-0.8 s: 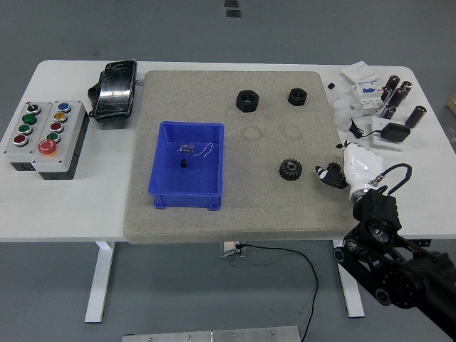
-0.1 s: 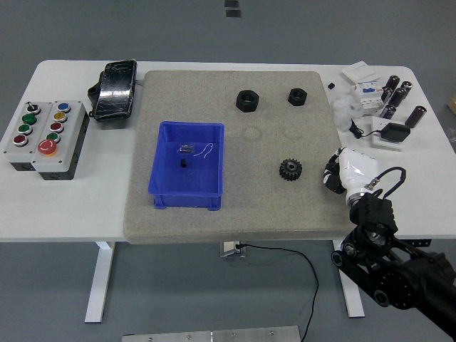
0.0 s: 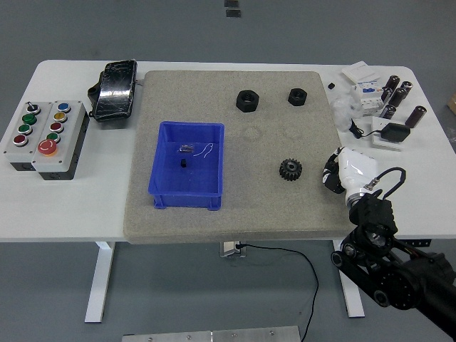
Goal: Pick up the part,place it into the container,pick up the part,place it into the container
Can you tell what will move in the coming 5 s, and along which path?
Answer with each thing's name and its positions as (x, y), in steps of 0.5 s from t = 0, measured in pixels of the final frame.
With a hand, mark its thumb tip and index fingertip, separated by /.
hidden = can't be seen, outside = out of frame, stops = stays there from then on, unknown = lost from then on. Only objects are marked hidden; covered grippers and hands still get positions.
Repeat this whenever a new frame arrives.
small black gear: (333, 170) (277, 140) (226, 142) (198, 165) (178, 165) (172, 162) stops
large black gear: (291, 170) (291, 170) (291, 170) (291, 170) (291, 170) (291, 170) (291, 170) (285, 163) (251, 156) (200, 158) (192, 167)
white and black robot hand: (325, 173)/(328, 164) (270, 146)/(270, 137) (221, 150)/(219, 140) (205, 164)/(204, 146) (233, 150)/(237, 128) (269, 173)/(281, 152) (269, 176)/(284, 162) (270, 168)/(277, 156) (242, 162)/(241, 151) (193, 167)/(190, 152) (184, 175)/(180, 157)

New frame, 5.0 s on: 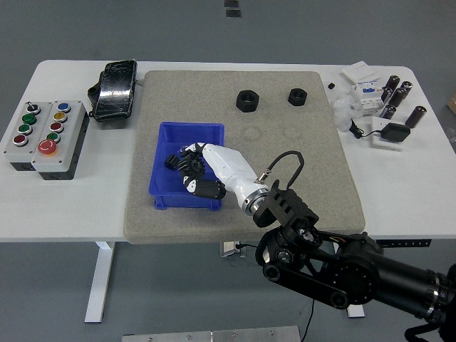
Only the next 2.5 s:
large black gear: (192, 167) (196, 181) (195, 183) stops
white and black robot hand: (184, 175)/(180, 157) (182, 160)/(198, 125) (265, 130)/(284, 110) (352, 111)/(366, 99) (395, 102)/(405, 95) (408, 96)/(417, 93)

